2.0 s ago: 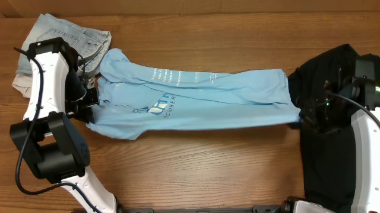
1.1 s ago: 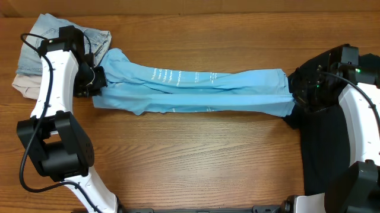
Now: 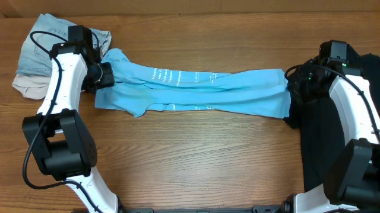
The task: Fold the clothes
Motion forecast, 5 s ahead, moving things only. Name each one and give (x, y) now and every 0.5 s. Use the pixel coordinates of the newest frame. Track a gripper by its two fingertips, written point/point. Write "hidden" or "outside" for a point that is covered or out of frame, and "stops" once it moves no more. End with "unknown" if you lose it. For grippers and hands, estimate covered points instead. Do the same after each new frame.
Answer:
light blue t-shirt: (189, 89) (189, 89) (189, 89) (189, 90) (190, 90) (190, 91) (190, 91) (190, 91) (187, 93) (171, 101) (166, 103)
robot's left gripper: (100, 87)/(111, 85) (106, 103)/(126, 99) (123, 117)/(138, 115) (132, 115)/(133, 115) (129, 81)/(131, 81) (125, 79)/(139, 75) (121, 105)/(134, 101) (107, 111)/(108, 111) (108, 110)/(109, 110) (80, 126)/(80, 126) (78, 123)/(82, 119)
robot's right gripper: (287, 89)/(291, 93) (281, 87)/(298, 101) (281, 88)/(298, 102) (281, 88)/(298, 102) (281, 87)/(298, 102) (281, 88)/(298, 102) (279, 87)/(300, 102) (275, 100)/(298, 113) (274, 101)/(297, 115) (262, 106)/(282, 118) (246, 104)/(264, 111)

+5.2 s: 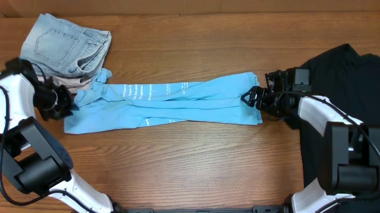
light blue t-shirt: (165, 104) (165, 105) (169, 104) (174, 104) (175, 104) (173, 105) (189, 101) (188, 100) (182, 102) (175, 103) (175, 103)
robot's left gripper: (74, 112)/(79, 108) (73, 84)/(80, 80) (75, 84)/(82, 81) (75, 85)/(82, 81) (81, 83)/(89, 79) (84, 84)/(92, 80) (84, 84)/(92, 80) (84, 84)/(92, 80) (84, 84)/(92, 80) (81, 85)/(95, 79) (87, 101)/(104, 92)
robot's right gripper: (242, 99)/(259, 105) (248, 108)/(251, 110) (277, 80)/(284, 84) (261, 110)/(277, 118) (254, 96)/(271, 104) (252, 99)/(254, 100) (277, 81)/(278, 82) (248, 80)/(249, 80) (206, 91)/(209, 91) (212, 91)/(223, 91) (211, 106)/(211, 106)

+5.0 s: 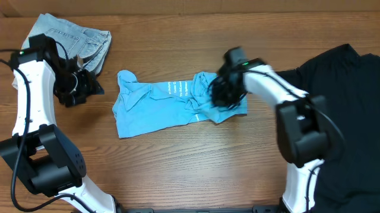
light blue t-shirt: (175, 103) (173, 104) (175, 105) (172, 104) (156, 93) (167, 102) (171, 104) (172, 104) (175, 105) (175, 102) (173, 100)
robot's left gripper: (87, 101)/(104, 92) (96, 118)/(119, 107) (115, 107)/(138, 103) (127, 115)/(128, 114) (133, 67)/(134, 67) (174, 95)/(175, 95) (173, 112)/(194, 112) (149, 75)/(149, 75) (200, 85)/(200, 85) (150, 70)/(162, 68) (136, 101)/(158, 96)
robot's right gripper: (211, 106)/(211, 106) (206, 100)/(206, 100) (235, 92)/(236, 92) (233, 95)/(234, 95) (233, 95)/(234, 96) (234, 96)/(234, 96) (232, 95)/(235, 96) (226, 92)/(230, 93) (226, 92)/(229, 93) (211, 94)/(215, 94) (186, 122)/(190, 122)

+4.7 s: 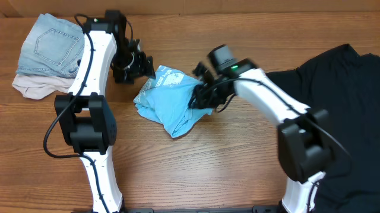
light blue t-shirt: (174, 100) (173, 100) (175, 101) (181, 102) (164, 74) (107, 36) (67, 41) (63, 43) (60, 45) stops
robot's left gripper: (135, 82)/(156, 77) (135, 99)/(160, 93) (138, 97)/(159, 91) (176, 108)/(179, 105) (158, 93)/(159, 91) (94, 17)/(97, 16) (41, 65)/(61, 47) (0, 52)/(14, 34) (50, 14)/(96, 23) (26, 51)/(89, 67) (28, 47)/(89, 62)
robot's right gripper: (190, 107)/(195, 106) (188, 119)/(192, 120) (187, 119)/(192, 120) (188, 119)/(192, 120) (212, 102)/(217, 103) (219, 86)/(225, 88) (220, 87)/(225, 88) (220, 87)/(226, 88) (238, 67)/(258, 66) (274, 69)/(314, 67) (274, 74)/(315, 73)

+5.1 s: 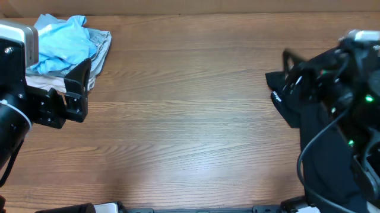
robot's left gripper: (28, 47)/(89, 62) (29, 47)/(89, 62) (29, 47)/(89, 62) (29, 47)/(89, 62) (29, 47)/(89, 62) (15, 21)/(80, 37) (43, 60)/(97, 70) (76, 116)/(119, 120) (97, 117)/(132, 123) (103, 123)/(136, 128) (103, 123)/(136, 128)
robot's right gripper: (284, 54)/(326, 54) (275, 100)/(313, 94) (266, 124)/(298, 119) (263, 124)/(294, 119) stops

